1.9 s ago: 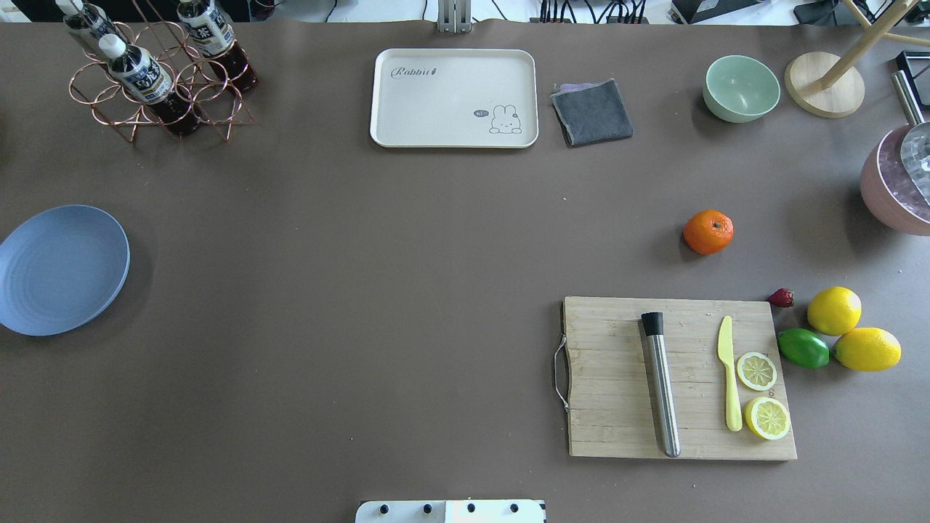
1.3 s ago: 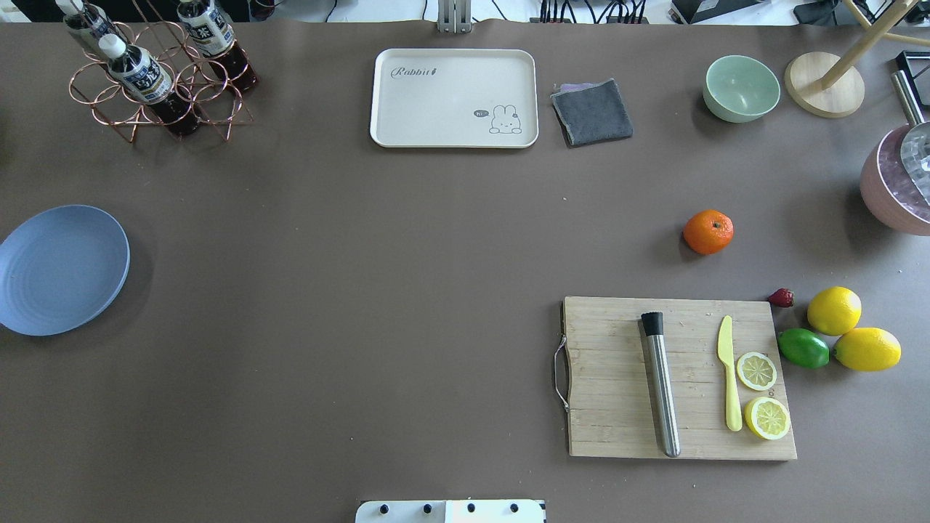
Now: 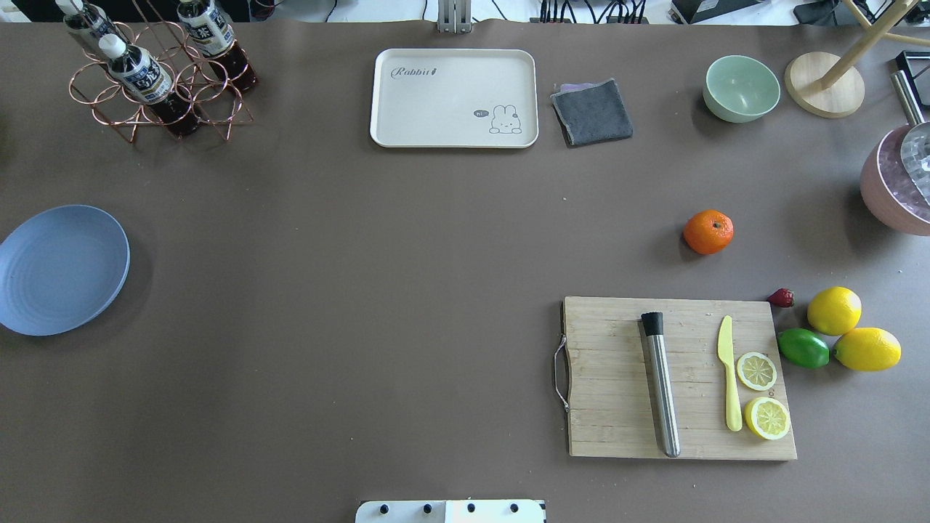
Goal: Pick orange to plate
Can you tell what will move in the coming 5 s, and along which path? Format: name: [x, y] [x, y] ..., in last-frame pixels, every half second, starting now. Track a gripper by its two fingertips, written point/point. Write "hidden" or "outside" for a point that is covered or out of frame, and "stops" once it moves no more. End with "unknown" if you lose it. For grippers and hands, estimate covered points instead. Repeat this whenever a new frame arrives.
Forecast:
blue plate: [61, 270] [61, 270] [61, 270] [61, 270] [61, 270] [61, 270] [61, 270] [61, 270] [67, 266] [86, 253] [151, 216]
robot's left gripper: outside outside outside outside outside outside outside outside/[30, 244] [9, 245]/[37, 248] [27, 245]/[31, 245] [69, 215]/[71, 215]

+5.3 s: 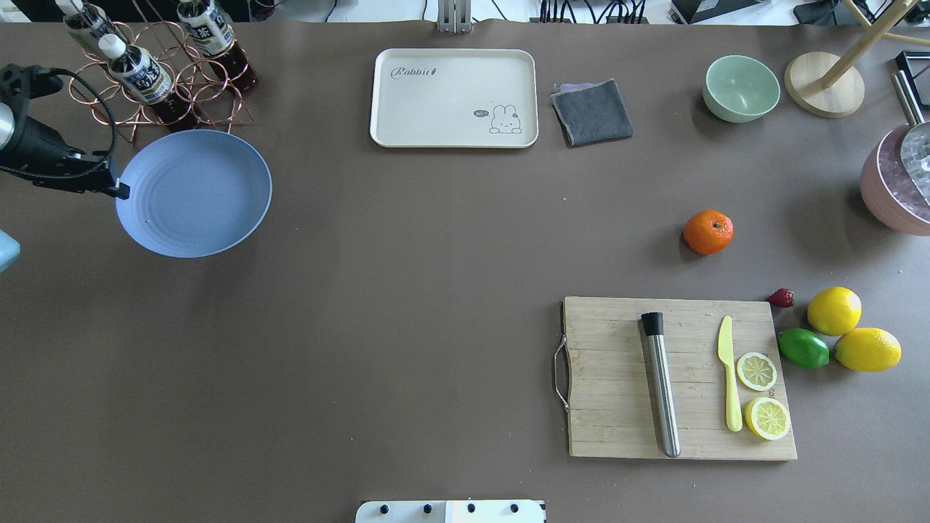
blue plate: [193, 193] [288, 206] [394, 227] [422, 242] [426, 247] [424, 256] stops
orange: [708, 232] [708, 232] [708, 232] [708, 232] [708, 232] [710, 232] [704, 227] [633, 225] [512, 243] [439, 258] [426, 266]
robot's left gripper: [128, 196]/[130, 195] [257, 218]/[259, 217] [323, 233]/[325, 233] [351, 250]/[353, 250] [356, 257]/[358, 257] [356, 260]/[358, 259] [346, 261]/[368, 256] [270, 248]/[311, 239] [133, 201]/[175, 198] [80, 186]/[123, 185] [71, 185]/[115, 183]
robot's right gripper: outside [844, 190]/[896, 183] [771, 201]/[825, 195] [718, 216]/[772, 207] [691, 222]/[740, 212] [692, 231]/[739, 220] [689, 228]/[728, 219] [620, 213]/[660, 212] [483, 240]/[525, 246] [414, 252]/[456, 259] [404, 260]/[447, 266]

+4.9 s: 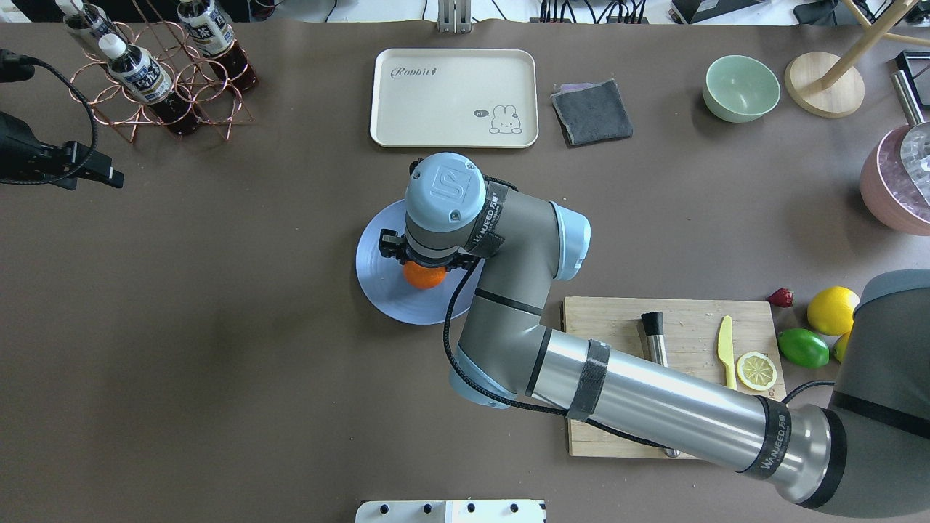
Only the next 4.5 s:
robot's left gripper: [74, 184]/[118, 182] [66, 186]/[111, 184] outside/[31, 169] outside outside outside outside outside outside outside
robot's right gripper: [405, 260]/[446, 265] [402, 251]/[454, 258] [482, 193]/[537, 201] [701, 140]/[751, 133] [928, 165]/outside outside outside outside outside outside

